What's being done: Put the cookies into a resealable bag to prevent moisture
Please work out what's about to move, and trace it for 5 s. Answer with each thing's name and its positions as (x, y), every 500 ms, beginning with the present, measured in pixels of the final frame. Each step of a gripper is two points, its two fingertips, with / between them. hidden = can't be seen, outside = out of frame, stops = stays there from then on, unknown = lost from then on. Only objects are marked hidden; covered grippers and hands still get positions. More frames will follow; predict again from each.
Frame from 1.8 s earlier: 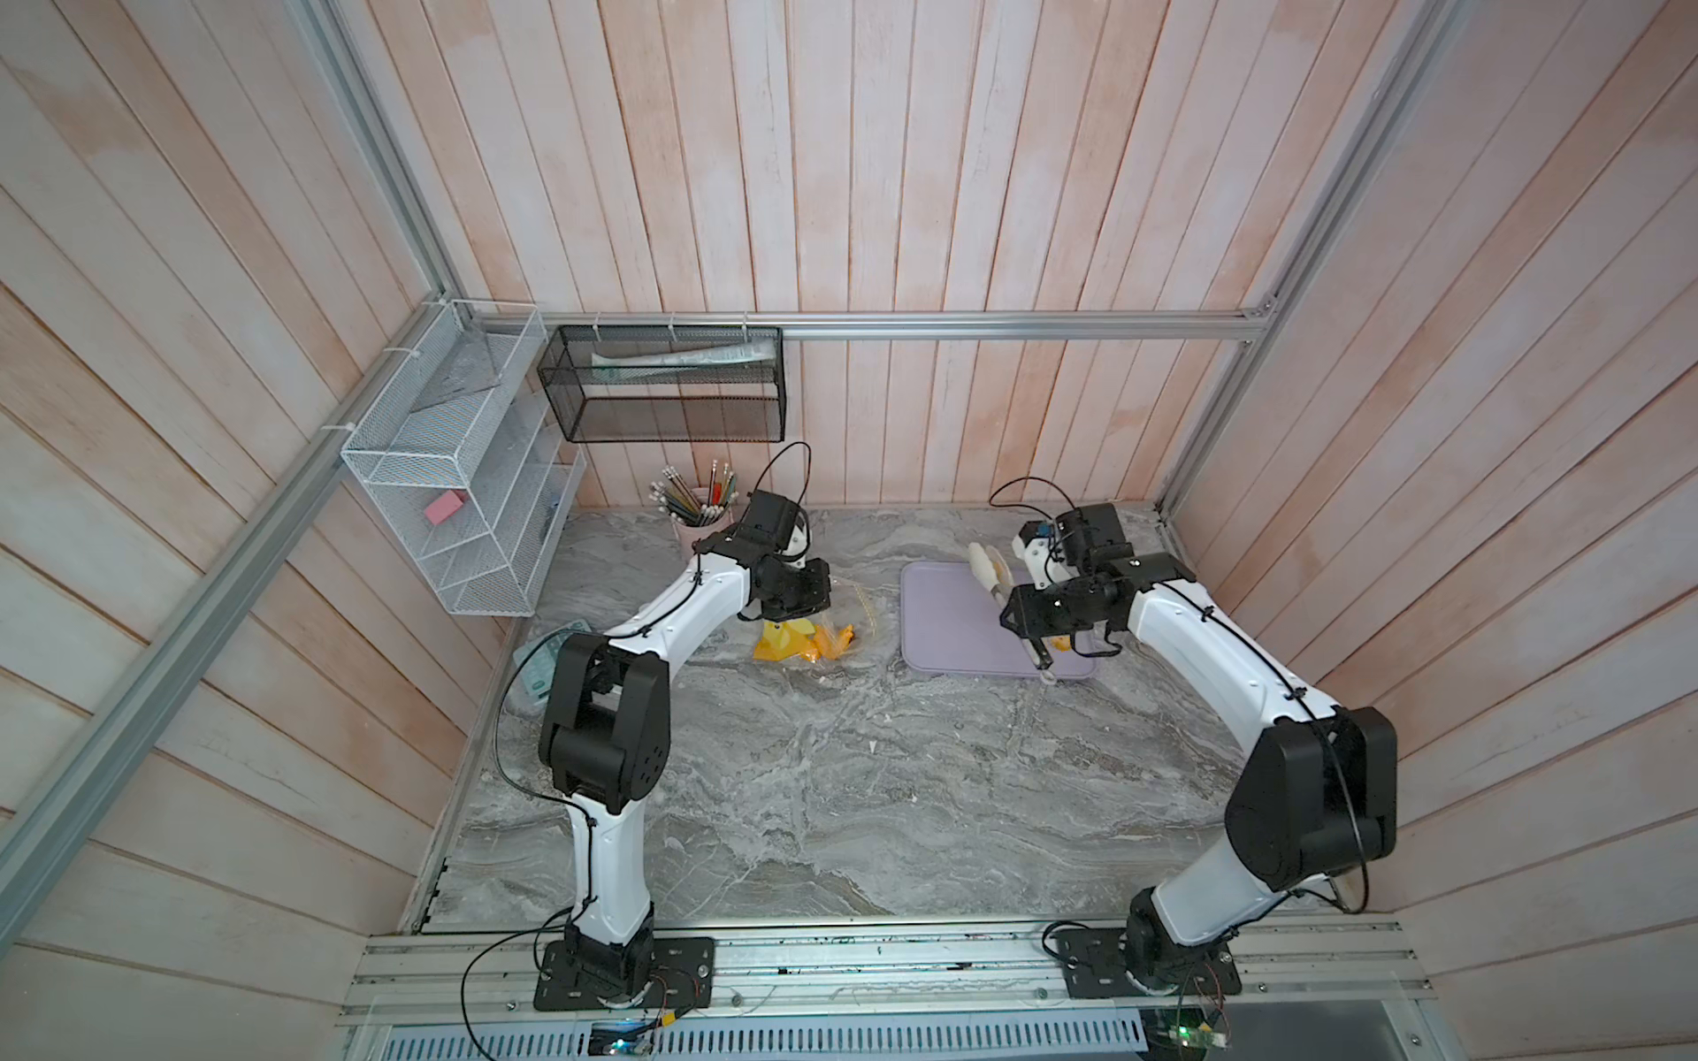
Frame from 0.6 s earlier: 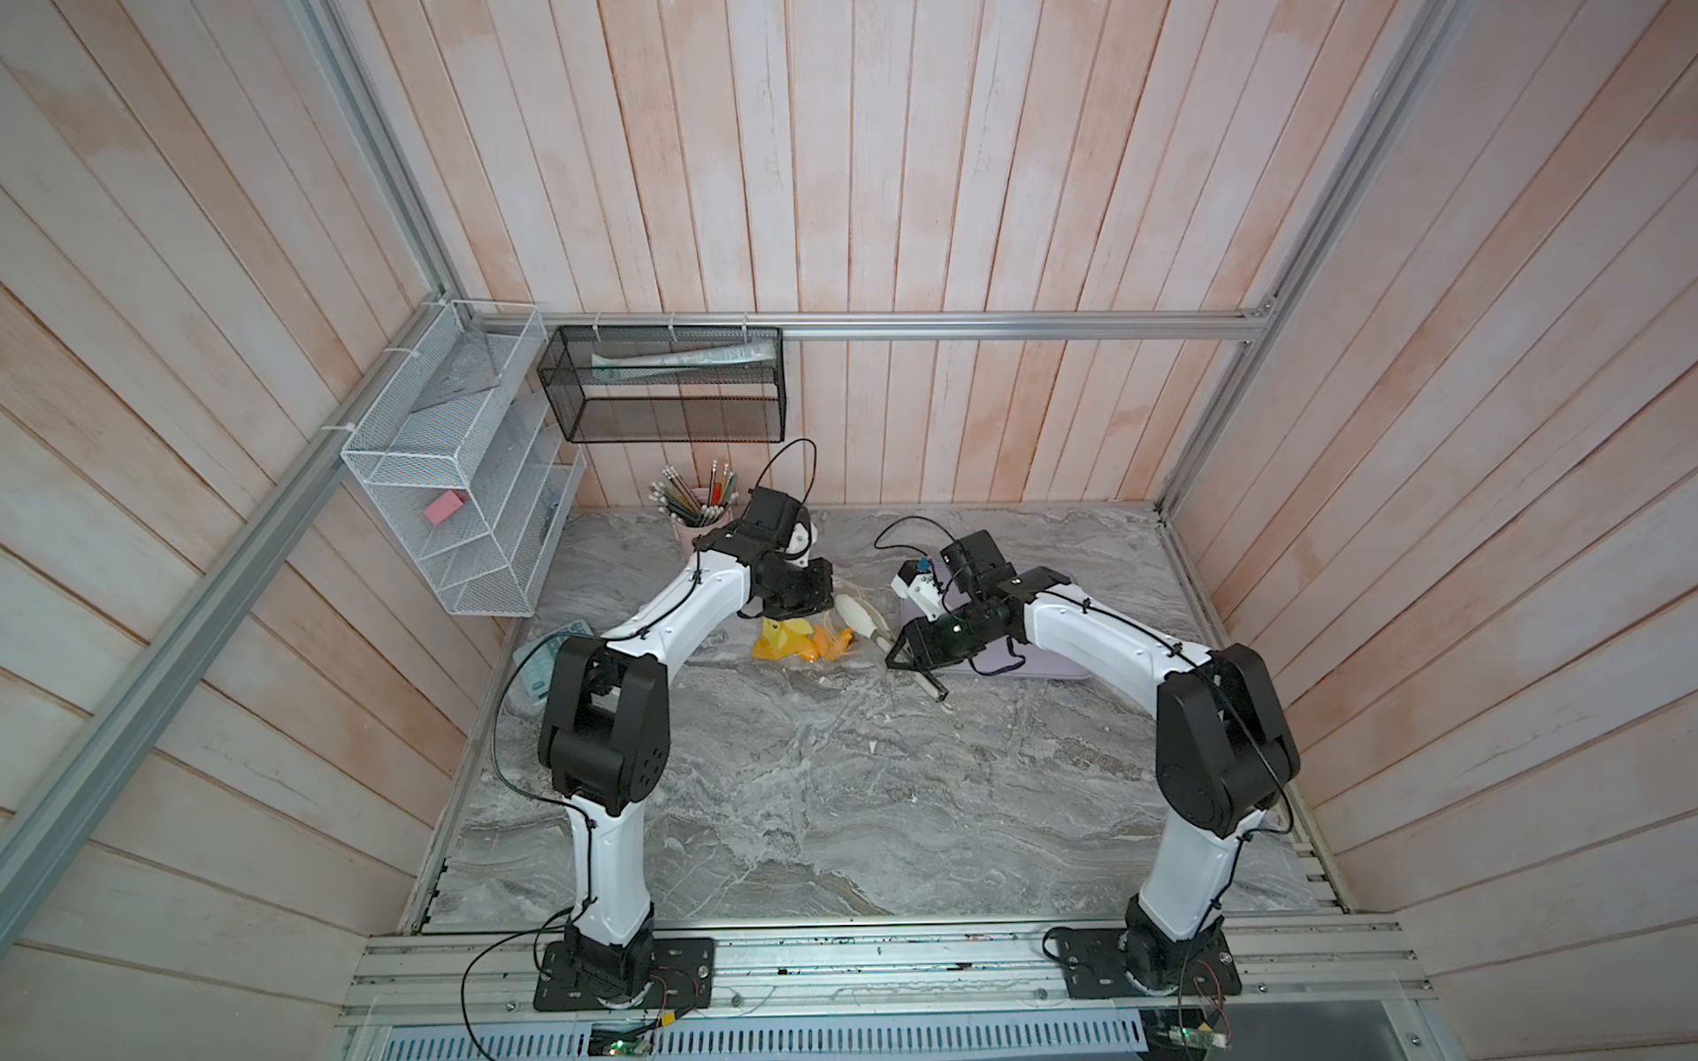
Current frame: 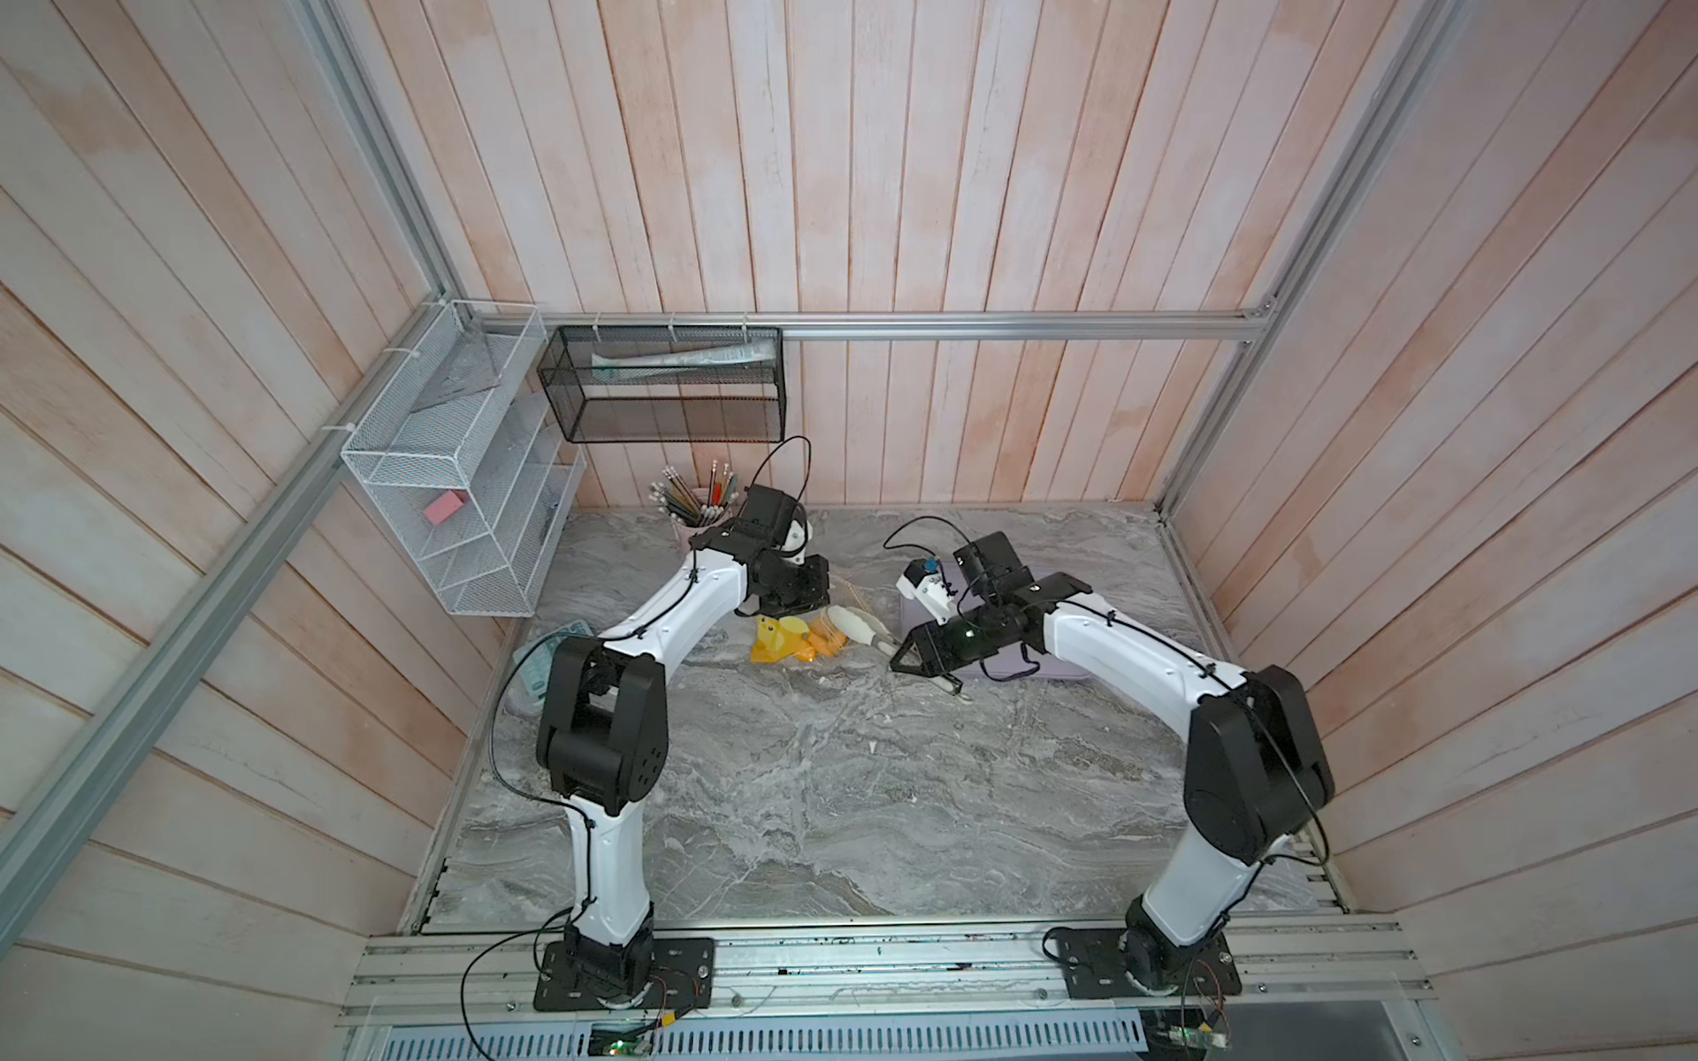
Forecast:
metal tongs with cream tips: (894, 645) (1024, 626) (1082, 666) (1075, 666) (1071, 667) (1076, 669) (1074, 659) (1067, 651) (1062, 653) stops
robot's right gripper: (893, 665)/(909, 660) (1017, 644)/(1040, 646) (1069, 678)/(1102, 682) (1063, 681)/(1095, 684) (1062, 683)/(1093, 684) (1066, 691)/(1093, 692) (1065, 677)/(1090, 677) (1057, 651)/(1087, 649) (1053, 668)/(1084, 664) (1053, 673)/(1082, 669) (1051, 680)/(1079, 676)

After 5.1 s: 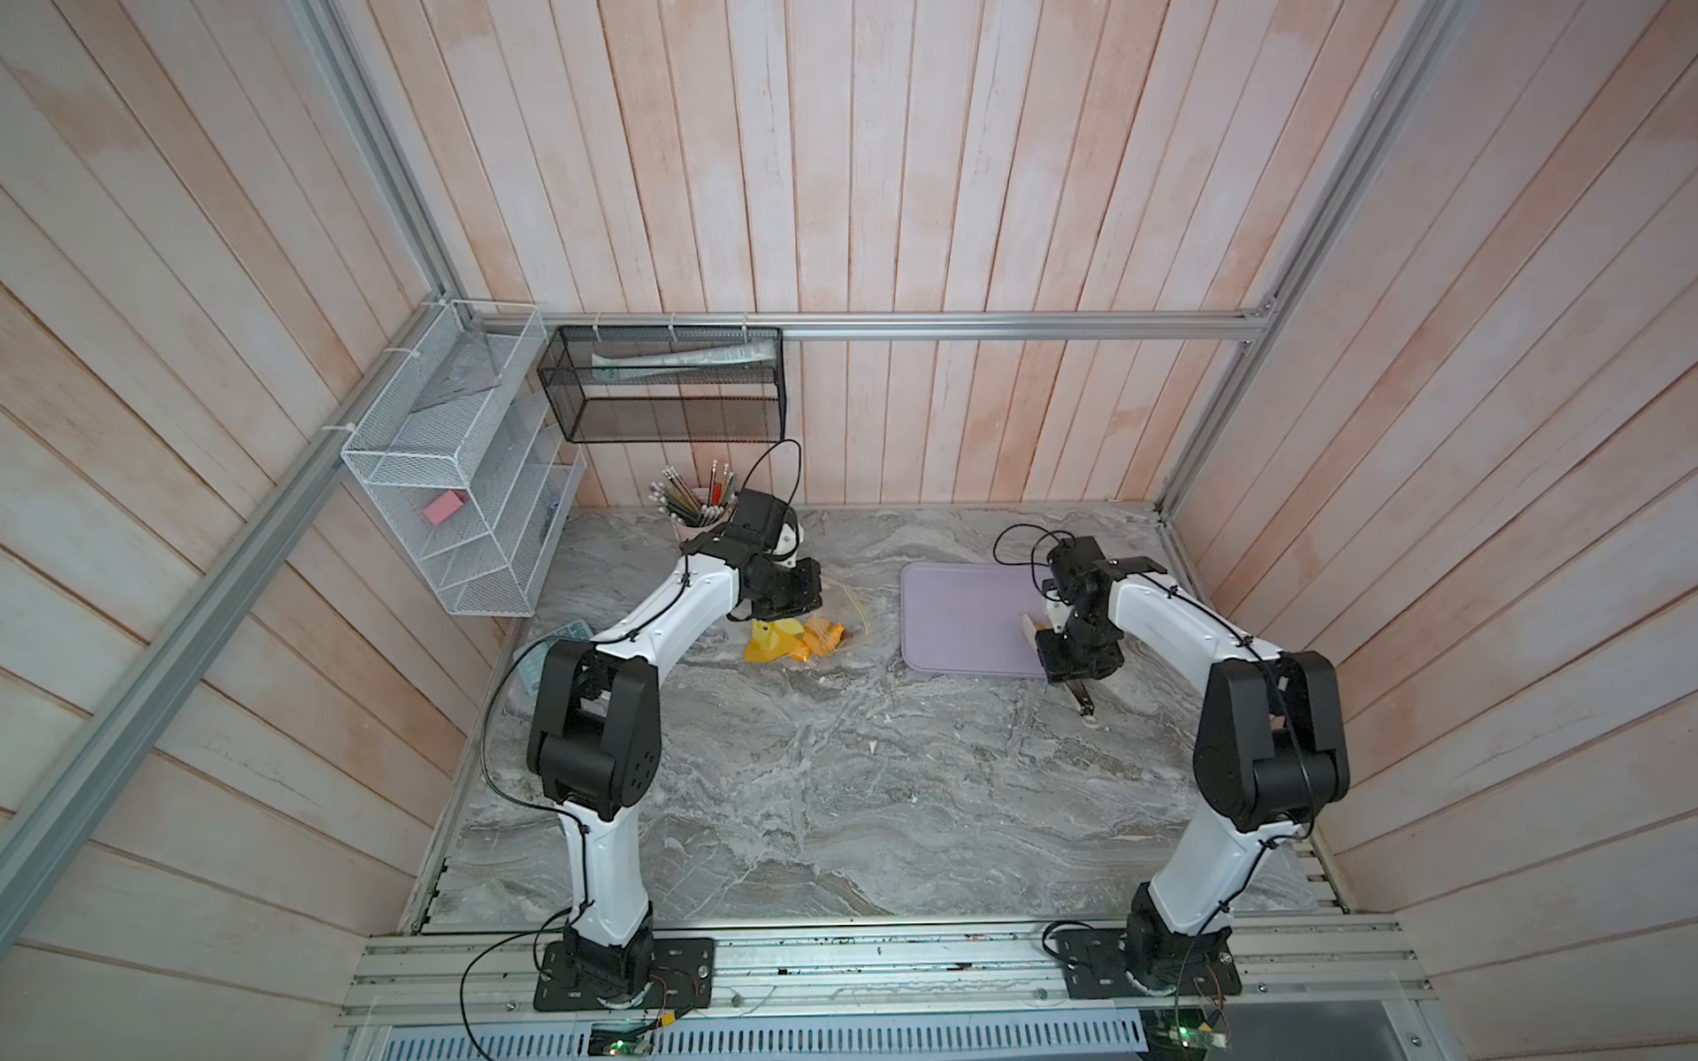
metal tongs with cream tips: (1056, 660) (1053, 653) (1052, 647) (1051, 641) (1051, 642) (1048, 647) (1053, 653) (1059, 645) (1041, 634) (1024, 635) (1022, 641)
robot's right gripper: (1051, 680)/(1076, 677) (1044, 667)/(1070, 664) (1033, 666)/(1065, 658) (1039, 662)/(1071, 654) (1048, 658)/(1081, 651) (1043, 666)/(1074, 660) (1049, 667)/(1074, 663) (1053, 661)/(1075, 657) (1041, 650)/(1071, 645) (1017, 651)/(1048, 643) (1018, 655)/(1046, 647)

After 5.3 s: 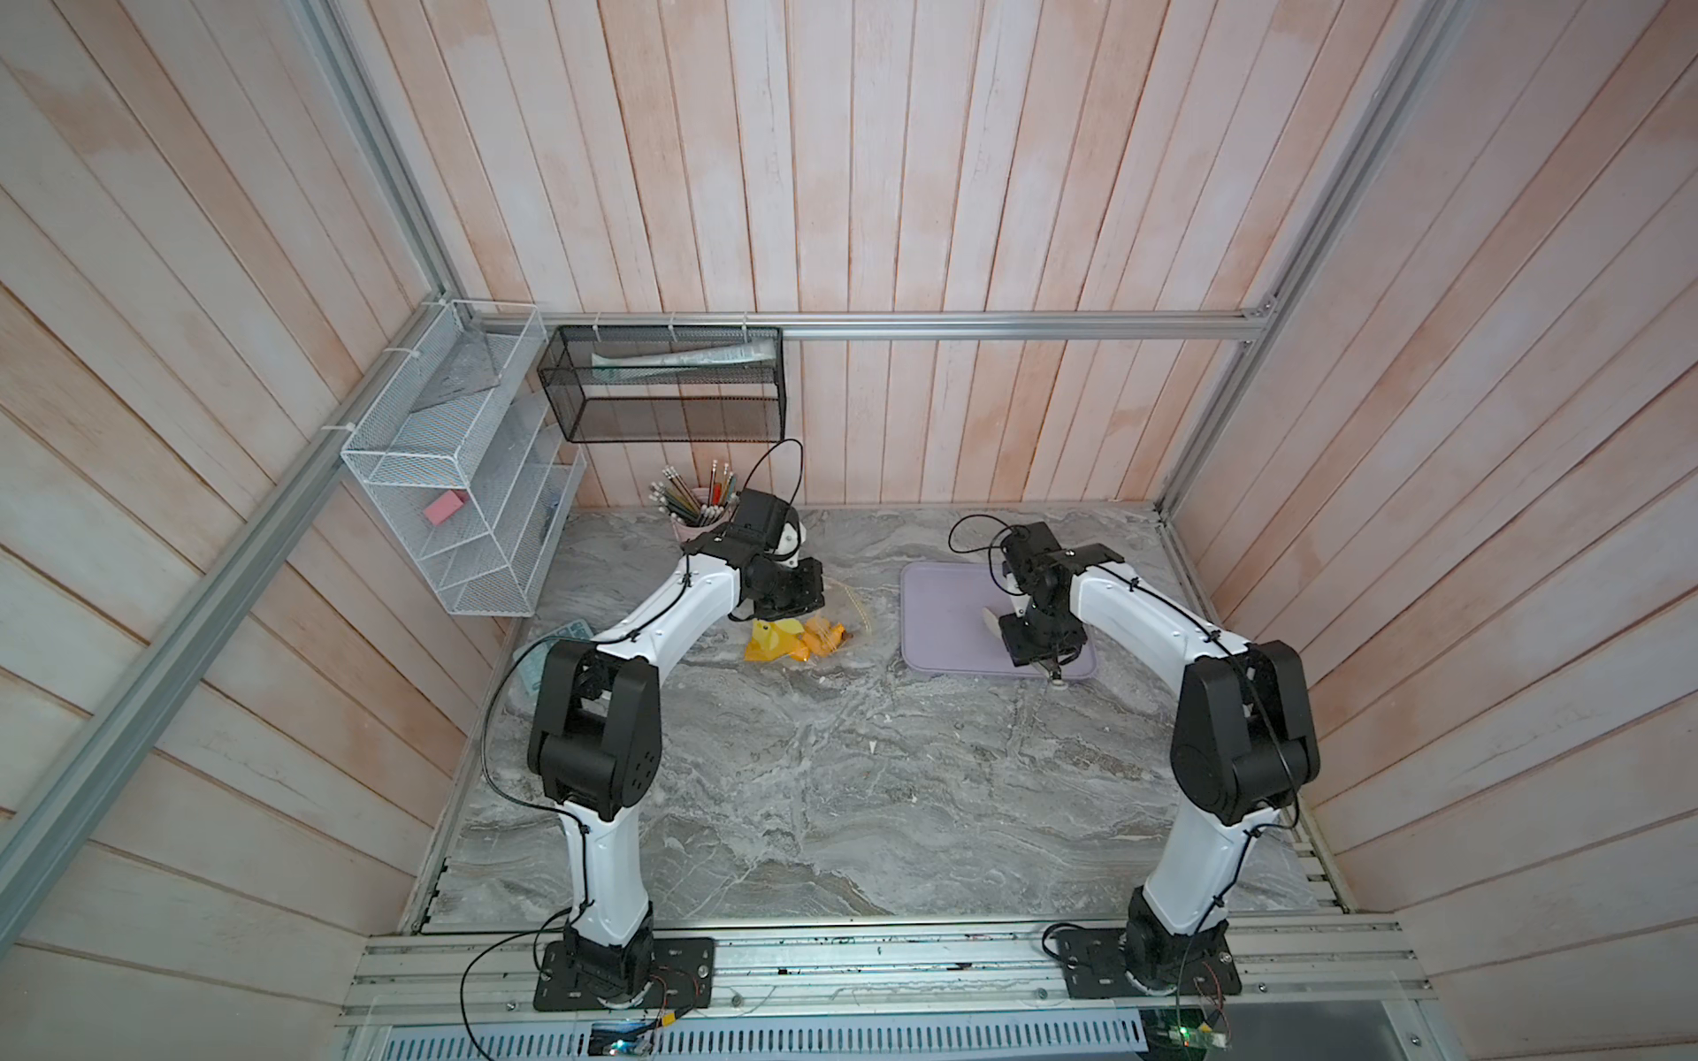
metal tongs with cream tips: (1022, 642) (1027, 645) (1027, 633) (1024, 633) (1021, 643) (1024, 643) (1023, 642) (1024, 643) (1028, 633) (983, 622) (924, 624)
robot's right gripper: (1018, 658)/(1047, 651) (1022, 661)/(1047, 655) (1021, 645)/(1044, 640) (1022, 654)/(1052, 645) (1016, 662)/(1047, 651) (1022, 661)/(1043, 653) (1020, 660)/(1050, 649) (1023, 660)/(1048, 650) (1027, 658)/(1049, 649) (996, 629)/(1017, 622) (909, 635)/(926, 627)

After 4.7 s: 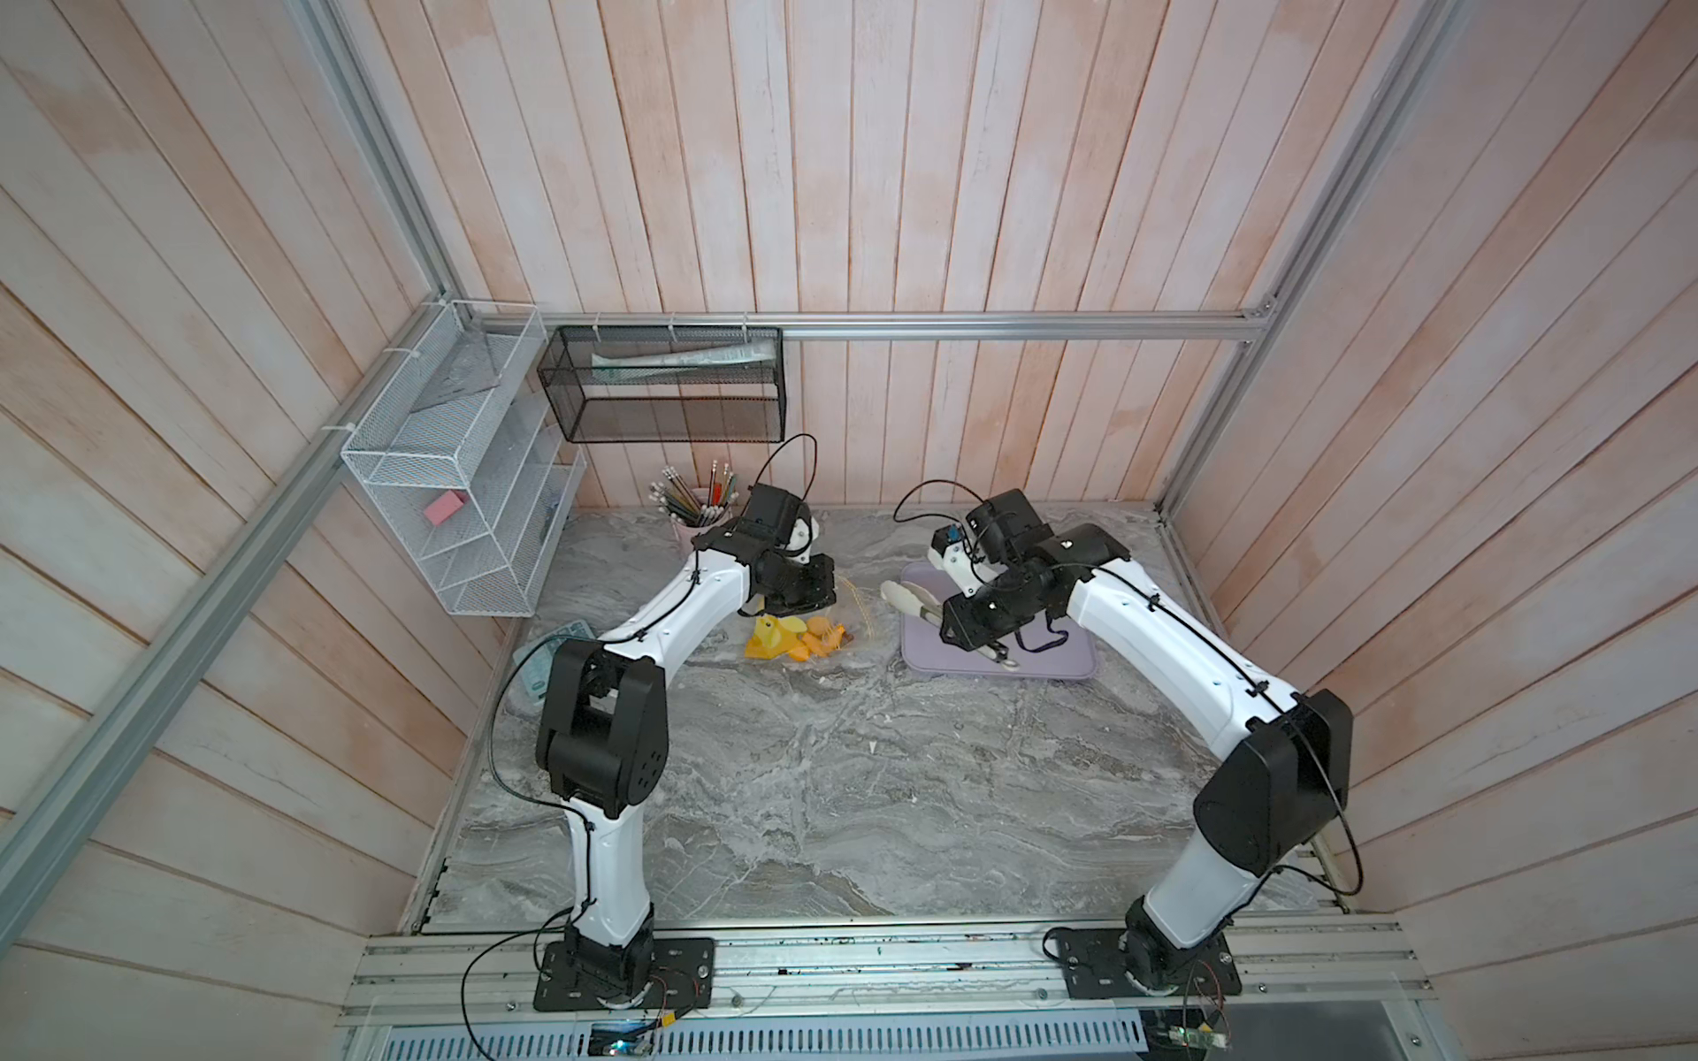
clear resealable bag with cookies: (809, 623) (809, 623) (809, 623) (809, 623) (802, 619) (797, 616) (815, 630) (834, 645) (840, 645) (906, 615) (924, 645)
metal tongs with cream tips: (942, 621) (908, 627) (900, 648) (884, 642) (929, 648) (1003, 677) stops
small orange cookie: hidden hidden hidden hidden (823, 629) (818, 626) (829, 639) (843, 653) (853, 655) hidden hidden
robot's left gripper: (834, 599)/(834, 599) (832, 605)/(833, 605) (832, 602)/(832, 602) (832, 604)/(833, 604) (821, 596)/(821, 596) (812, 590)/(812, 590) (820, 604)/(820, 604) (832, 612)/(832, 612) (834, 617)/(841, 621) (797, 598)/(849, 642) (869, 646)/(918, 700)
robot's right gripper: (944, 636)/(962, 628) (901, 645)/(918, 638) (903, 671)/(920, 665) (881, 652)/(903, 644) (924, 670)/(940, 663) (1002, 699)/(1031, 697) (932, 627)/(986, 601) (872, 626)/(906, 584) (866, 599)/(866, 598) (889, 560)/(890, 560) (917, 584)/(918, 584)

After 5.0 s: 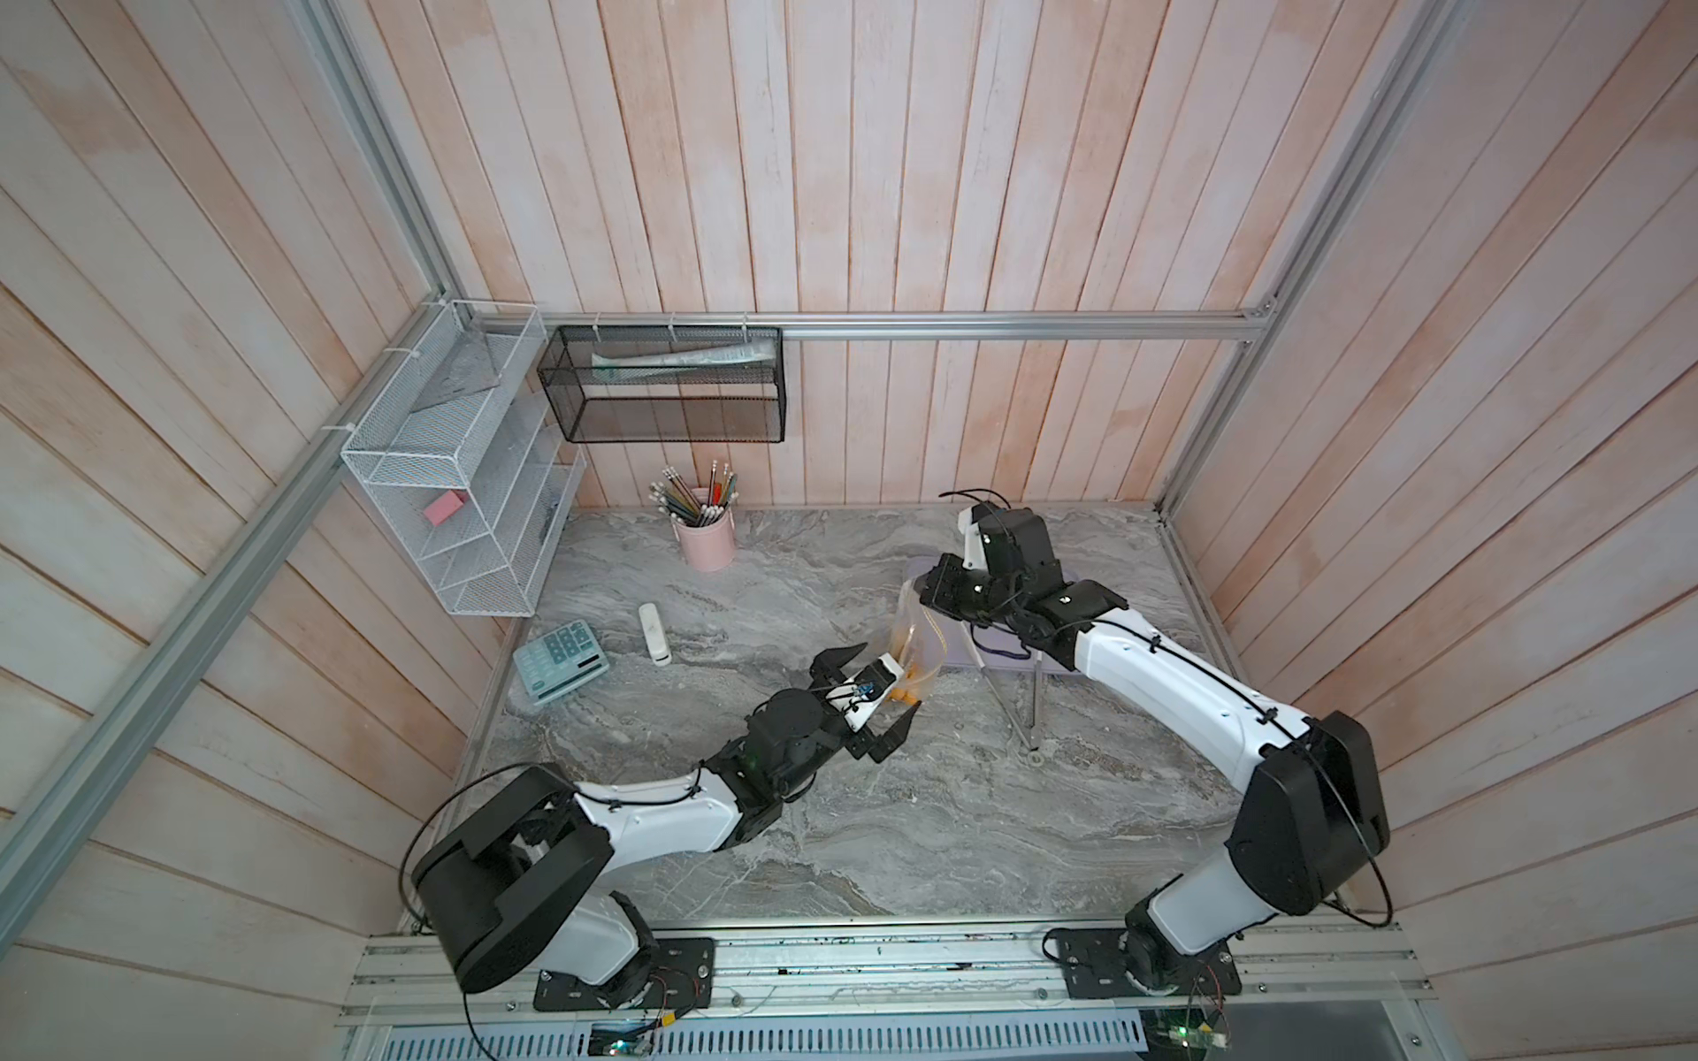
clear resealable bag with cookies: (923, 645) (939, 650) (913, 652) (897, 662) (885, 671) (881, 674) (872, 672) (862, 673) stops
small orange cookie: hidden hidden (889, 674) (887, 684) (884, 691) (881, 692) (872, 690) (864, 694) stops
robot's left gripper: (867, 647)/(916, 701) (909, 657)/(910, 658) (886, 612)/(886, 612) (879, 630)/(879, 630) (872, 643)/(872, 644) (854, 625)/(863, 650) (855, 638)/(856, 639) (857, 646)/(857, 647) (849, 639)/(849, 640) stops
robot's right gripper: (915, 583)/(916, 583) (943, 586)/(944, 586) (953, 583)/(985, 576) (924, 659)/(947, 597) (896, 662)/(904, 610) (887, 642)/(887, 640) (881, 631)/(881, 629) (869, 628)/(869, 627) (879, 641)/(879, 637) (890, 644)/(891, 644) (907, 642)/(907, 639)

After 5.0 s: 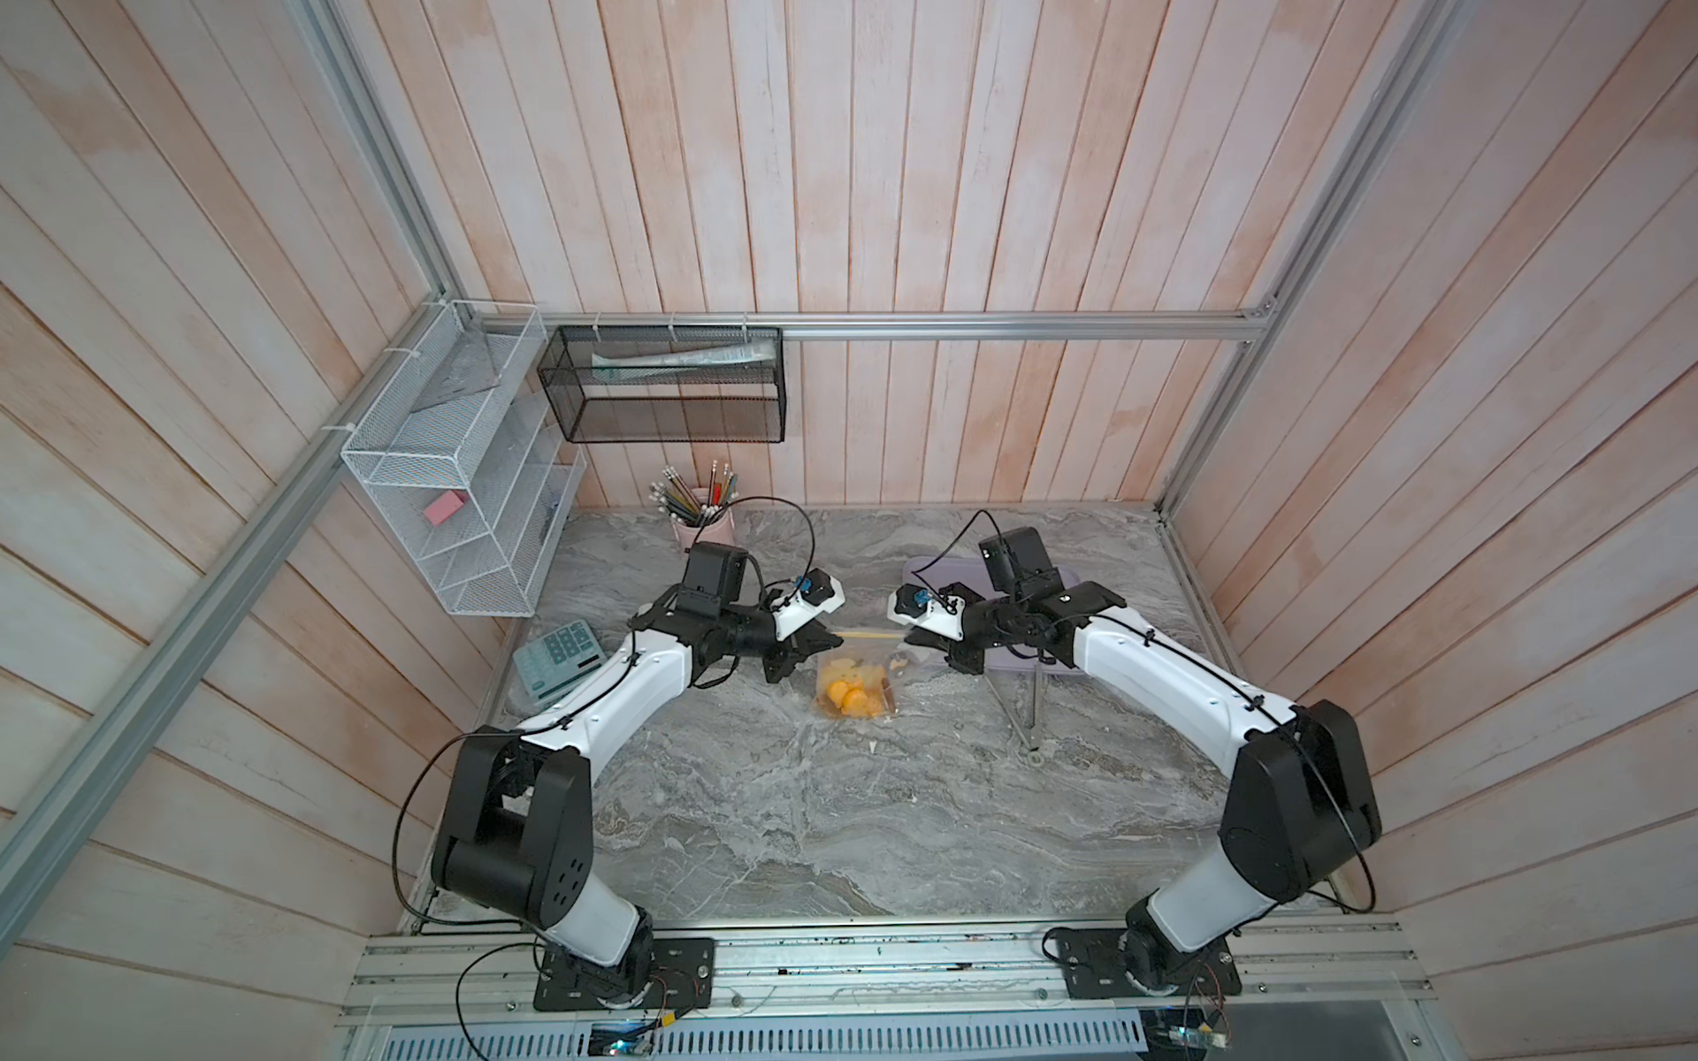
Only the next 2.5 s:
robot's left gripper: (840, 642)/(840, 643) (832, 639)/(833, 639) (816, 606)/(831, 642) (652, 552)/(722, 567) (613, 657)/(677, 648) (602, 650)/(667, 637)
robot's right gripper: (907, 642)/(907, 639) (921, 643)/(921, 642) (926, 663)/(943, 609) (1049, 611)/(1116, 599) (1086, 652)/(1154, 661) (1101, 638)/(1170, 653)

